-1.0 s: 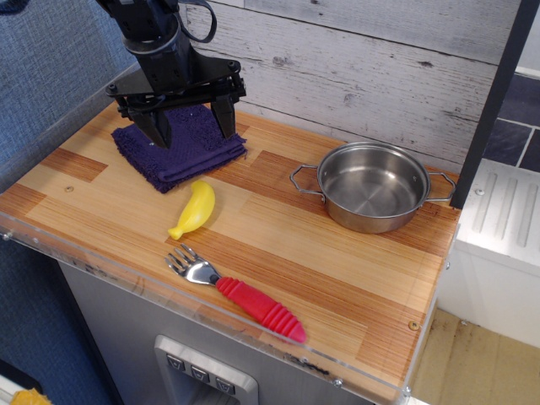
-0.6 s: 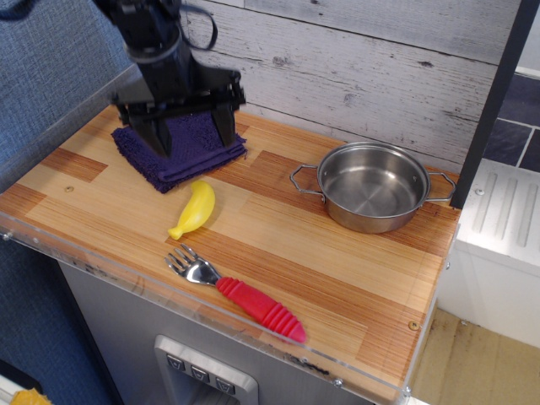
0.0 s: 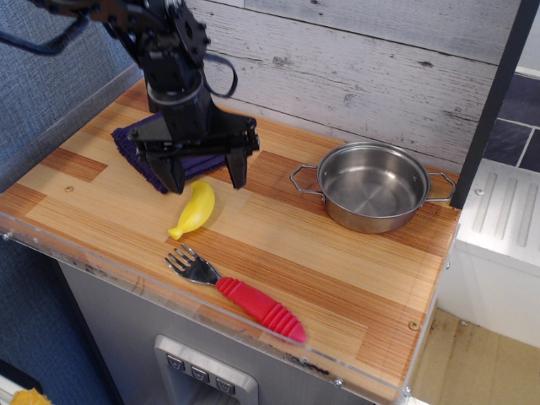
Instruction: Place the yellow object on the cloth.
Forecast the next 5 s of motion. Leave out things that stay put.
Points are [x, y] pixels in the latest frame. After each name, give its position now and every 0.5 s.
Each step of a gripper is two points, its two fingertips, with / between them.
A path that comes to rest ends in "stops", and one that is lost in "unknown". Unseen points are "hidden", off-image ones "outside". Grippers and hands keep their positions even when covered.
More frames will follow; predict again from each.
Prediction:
yellow toy banana: [196, 209] [196, 209] [197, 210] [198, 203] [199, 182] [186, 151] [173, 121] [170, 125] [167, 130] [175, 133] [175, 135]
black robot gripper: [177, 193]/[239, 187] [177, 214]/[229, 213] [185, 216]/[219, 217] [187, 210]/[221, 209] [187, 190]/[223, 189] [175, 159]/[208, 157] [163, 129]/[194, 125] [159, 134]/[200, 128] [154, 139]/[207, 132] [163, 140]/[218, 130] [165, 117]/[222, 105]

